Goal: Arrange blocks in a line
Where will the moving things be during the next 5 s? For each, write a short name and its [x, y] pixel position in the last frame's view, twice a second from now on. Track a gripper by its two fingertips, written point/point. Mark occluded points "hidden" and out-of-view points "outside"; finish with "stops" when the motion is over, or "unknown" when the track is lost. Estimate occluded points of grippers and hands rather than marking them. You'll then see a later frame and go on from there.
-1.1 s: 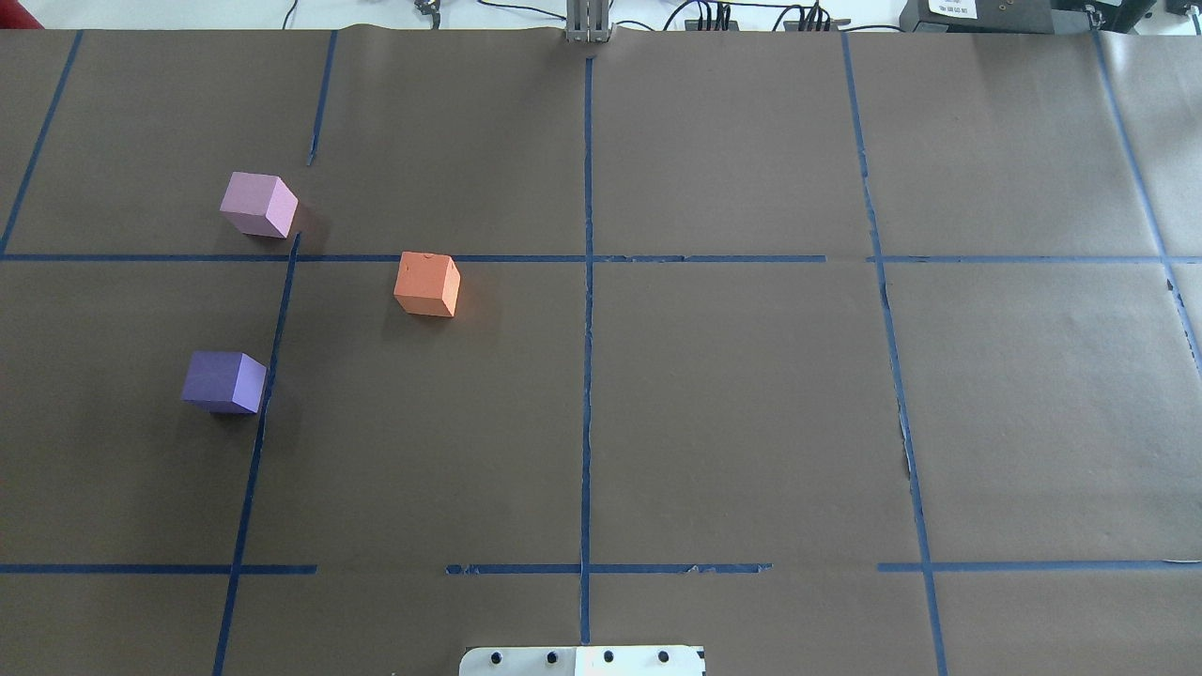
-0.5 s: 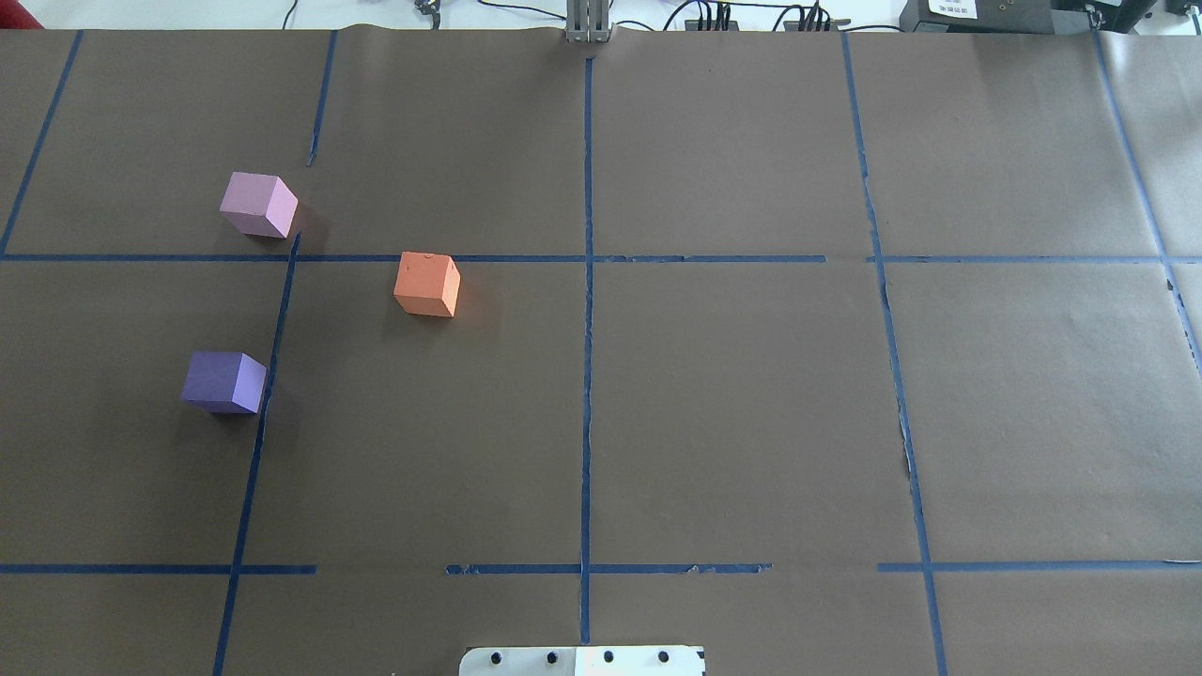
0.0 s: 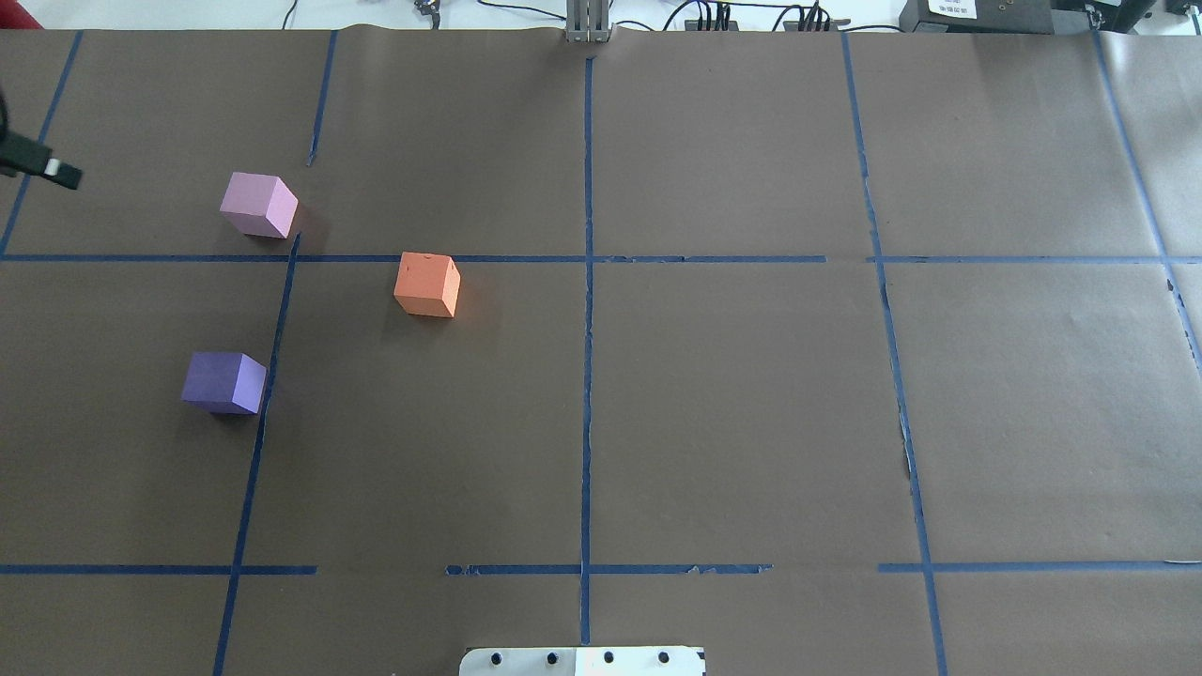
orange block: [426, 284] [426, 284] [426, 284] [426, 284] [407, 282] [361, 279] [268, 284] [241, 295] stops
robot's left gripper: [20, 169]/[76, 181] [312, 198]/[377, 197] [372, 239]/[438, 238] [387, 276]/[453, 277] [401, 294]/[447, 295] [342, 288]/[382, 289] [233, 291]/[275, 293] [221, 308]/[262, 308] [199, 295]/[264, 294] [105, 203]/[179, 201] outside

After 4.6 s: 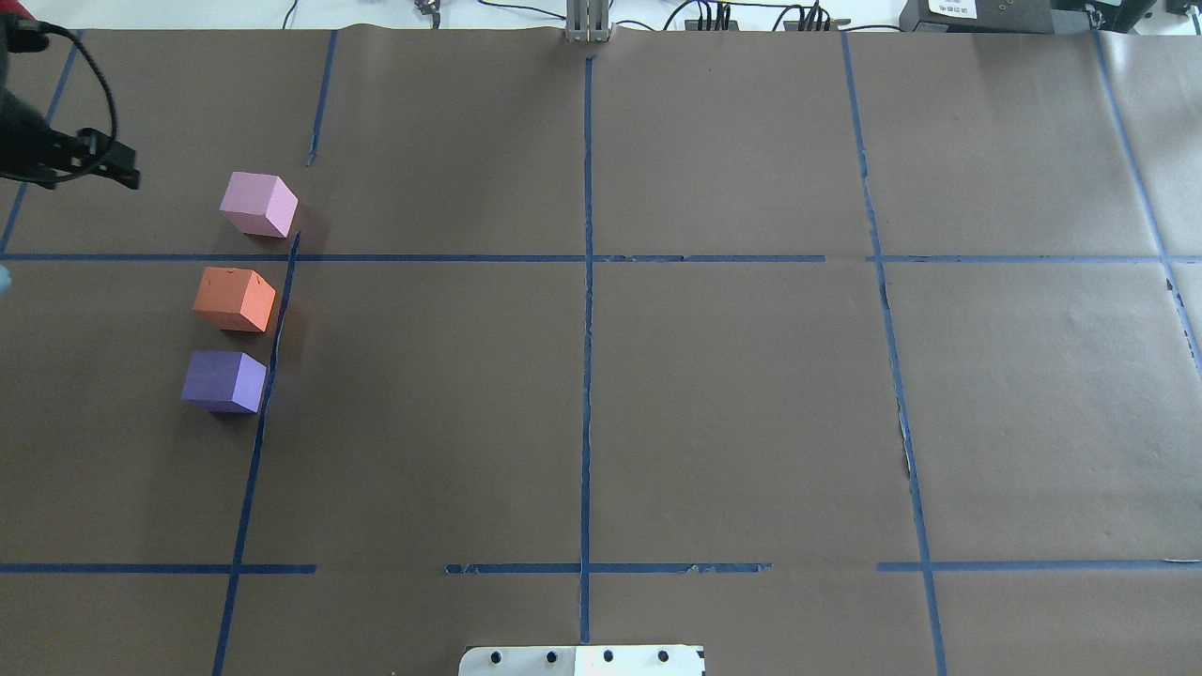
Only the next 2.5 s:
robot's left gripper: [56, 184]/[133, 185] outside outside stops

